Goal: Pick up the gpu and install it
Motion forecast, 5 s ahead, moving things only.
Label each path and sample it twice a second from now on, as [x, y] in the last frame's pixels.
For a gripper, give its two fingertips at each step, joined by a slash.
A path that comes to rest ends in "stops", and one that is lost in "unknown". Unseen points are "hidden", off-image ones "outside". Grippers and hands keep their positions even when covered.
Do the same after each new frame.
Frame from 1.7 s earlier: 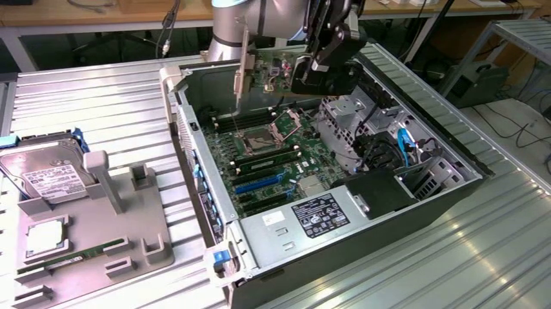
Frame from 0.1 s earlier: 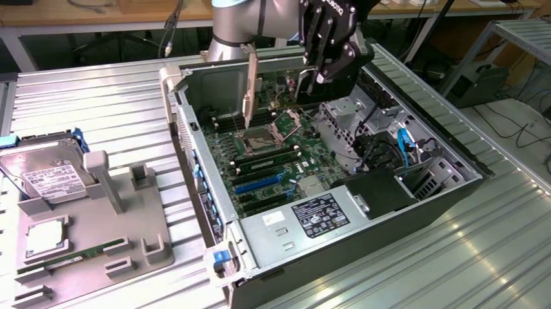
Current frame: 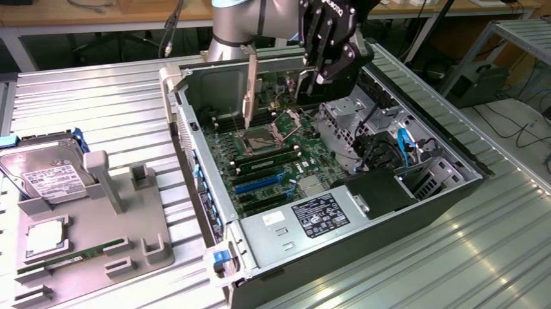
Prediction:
green graphics card with black cooler: [300, 88] [300, 88] [299, 89] [298, 90] [298, 93] [296, 98] [295, 103] [293, 106] [292, 106] stops
gripper: [308, 84]/[313, 92] [307, 85]/[313, 93] [307, 85]/[313, 93] [307, 86]/[313, 94] [306, 88]/[312, 97] [304, 94]/[310, 102] [303, 98]/[309, 106] [302, 99]/[307, 107] [300, 99]/[306, 107] [300, 100]/[305, 109] [299, 103]/[304, 111]

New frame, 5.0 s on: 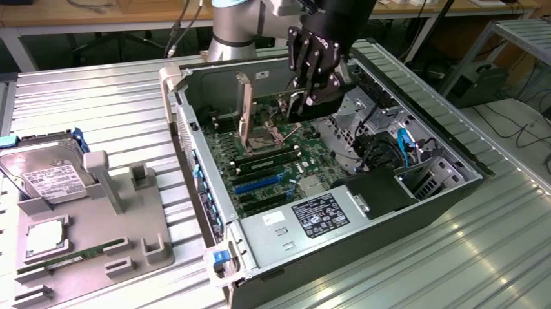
green graphics card with black cooler: [290, 110] [289, 112] [289, 114] [288, 117] [287, 119] [286, 120] [286, 121] [286, 122] [285, 124] [284, 126] [283, 129]
gripper: [299, 103]/[304, 111] [298, 106]/[303, 114] [297, 108]/[302, 116] [296, 110]/[301, 118] [295, 111]/[301, 119] [295, 112]/[301, 120] [295, 113]/[300, 121] [294, 114]/[300, 122] [293, 116]/[299, 123] [292, 119]/[297, 126] [290, 122]/[295, 130]

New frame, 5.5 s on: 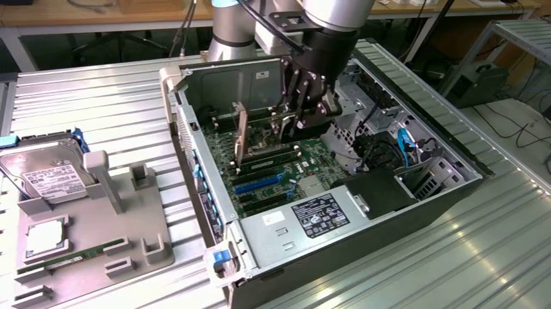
green graphics card with black cooler: [282, 131] [282, 133] [281, 134] [281, 135] [280, 136] [280, 137] [279, 137] [278, 138] [277, 139] stops
gripper: [290, 126]/[295, 134] [290, 129]/[295, 136] [290, 130]/[295, 137] [290, 130]/[295, 138] [289, 130]/[295, 138] [289, 131]/[294, 139] [286, 132]/[292, 140] [286, 132]/[291, 140] [284, 131]/[289, 139] [283, 134]/[287, 141] [282, 135]/[287, 143]

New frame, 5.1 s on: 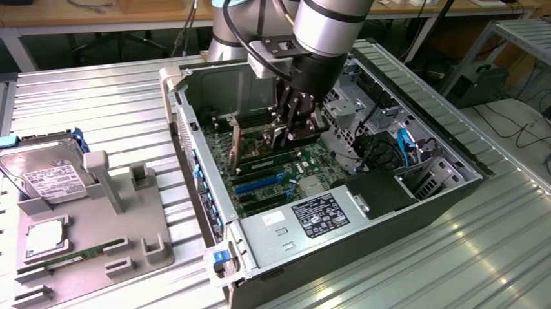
green graphics card with black cooler: [275, 142] [273, 144] [272, 146] [271, 149] [270, 151] [269, 153] [268, 156] [266, 158] stops
gripper: [282, 136]/[287, 144] [281, 139]/[286, 147] [278, 141]/[282, 149] [278, 142]/[283, 150] [278, 145]/[282, 153] [276, 149]/[281, 157] [274, 152]/[279, 160] [274, 154]/[278, 161] stops

